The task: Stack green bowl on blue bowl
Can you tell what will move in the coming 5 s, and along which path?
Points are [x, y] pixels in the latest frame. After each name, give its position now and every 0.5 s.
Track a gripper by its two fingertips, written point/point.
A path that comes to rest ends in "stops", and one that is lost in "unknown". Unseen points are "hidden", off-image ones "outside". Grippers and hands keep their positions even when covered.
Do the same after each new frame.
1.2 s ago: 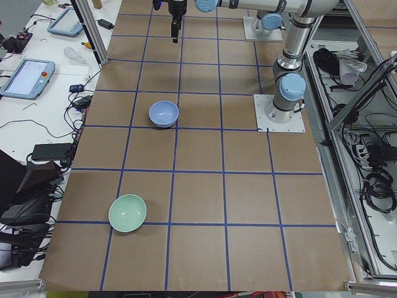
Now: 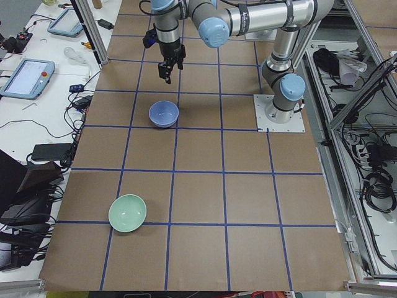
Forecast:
green bowl: [127, 213] [127, 213] [127, 213] [127, 213] [128, 213] [129, 214] [128, 212] [120, 197] [131, 151] [144, 126] [158, 109]
robot gripper: [168, 83]/[181, 70] [156, 124]/[171, 114] [143, 165]/[162, 158] [131, 205]/[153, 202] [135, 210]/[151, 208] [140, 214]/[149, 213] [143, 214]/[146, 214] [138, 199]/[141, 200] [148, 153]/[152, 154] [160, 128]/[163, 128] [172, 110]/[175, 110]

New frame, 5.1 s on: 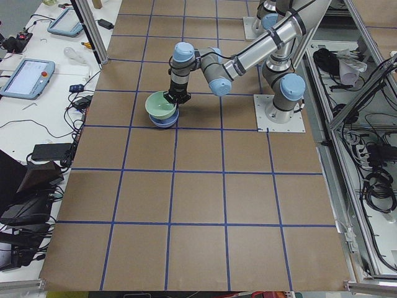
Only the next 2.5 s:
robot gripper: [175, 106]/[177, 106] [170, 110]/[180, 110] [171, 91]/[183, 88] [173, 71]/[187, 63] [178, 53]/[187, 44] [183, 45]/[185, 38]

